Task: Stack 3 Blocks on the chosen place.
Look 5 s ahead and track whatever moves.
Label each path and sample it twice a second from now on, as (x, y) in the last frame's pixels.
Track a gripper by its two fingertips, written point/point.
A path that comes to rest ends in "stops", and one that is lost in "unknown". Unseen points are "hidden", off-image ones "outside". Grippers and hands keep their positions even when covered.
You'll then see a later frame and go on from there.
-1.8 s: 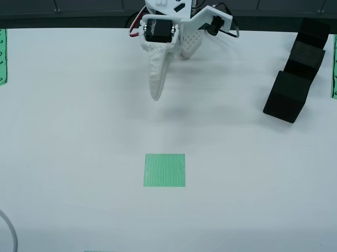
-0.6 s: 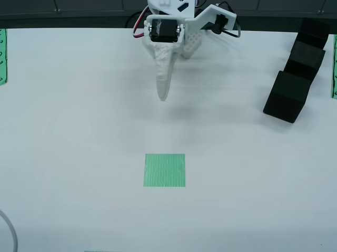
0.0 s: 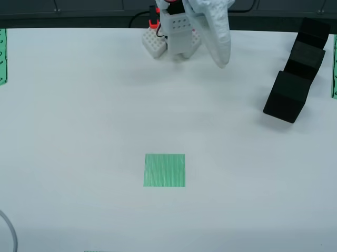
black cube: (312, 36) (312, 36) (312, 36) (312, 36) (312, 36) (315, 37) (318, 37) (318, 37) (318, 37) (318, 36) (318, 33)
white robot gripper: (221, 67)/(224, 64) (307, 18)/(319, 14) (295, 17)/(324, 11) (291, 18)/(331, 15) (287, 23)/(329, 24) (289, 27)/(330, 29) (296, 25)/(335, 27) (302, 19)/(336, 22) (299, 31)/(336, 34) (299, 37)/(336, 41) (303, 35)/(336, 43)

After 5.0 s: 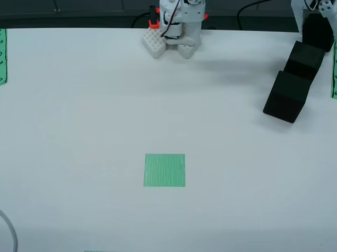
black cube: (318, 33) (322, 27) (330, 22) (318, 48) (239, 94) (200, 120) (176, 140) (156, 156) stops
white robot gripper: (303, 35)/(336, 43) (307, 29)/(336, 34) (316, 24)/(336, 25) (296, 41)/(321, 53) (223, 84)/(232, 104) (188, 111)/(190, 133) (166, 132)/(164, 155) (157, 141)/(156, 165) (202, 105)/(218, 124) (247, 68)/(280, 83) (281, 41)/(328, 53)

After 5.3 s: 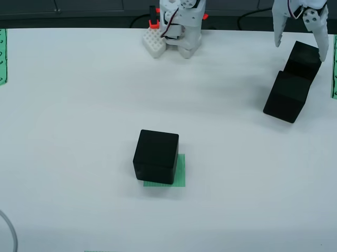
black cube: (304, 62) (299, 59) (303, 58) (304, 58) (304, 58) (286, 68) (255, 86) (225, 104) (190, 113) (155, 123) (147, 125)
white robot gripper: (277, 47)/(323, 61) (280, 56)/(324, 71) (281, 51)/(333, 66) (285, 51)/(330, 65) (290, 51)/(327, 64) (274, 61)/(304, 74) (246, 76)/(267, 92) (217, 92)/(230, 109) (187, 103)/(192, 122) (156, 113)/(154, 135) (148, 118)/(144, 141)

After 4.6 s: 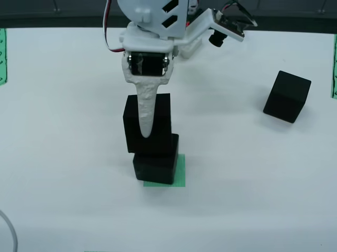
black cube: (287, 97) (287, 97) (287, 97) (287, 97) (287, 97) (287, 97) (288, 97) (285, 97) (267, 78) (207, 81) (152, 98)
white robot gripper: (150, 115)/(146, 138) (148, 118)/(144, 142) (146, 121)/(142, 147) (189, 104)/(205, 127) (257, 77)/(307, 93) (268, 82)/(316, 99) (272, 85)/(315, 101) (269, 85)/(311, 100) (242, 71)/(296, 66) (178, 75)/(240, 69) (126, 87)/(188, 92)

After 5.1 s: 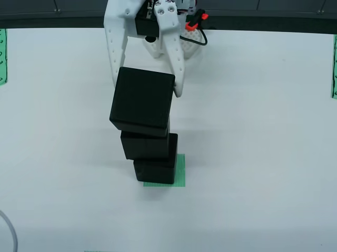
black cube: (142, 102) (148, 102) (145, 102) (142, 102) (138, 106) stops
white robot gripper: (116, 89)/(179, 97) (123, 91)/(182, 97) (120, 92)/(178, 99) (117, 92)/(175, 101) (114, 90)/(174, 104) (112, 88)/(179, 101) (129, 61)/(181, 65) (152, 47)/(178, 45) (167, 78)/(172, 80) (172, 91)/(172, 94) (173, 98)/(173, 101)

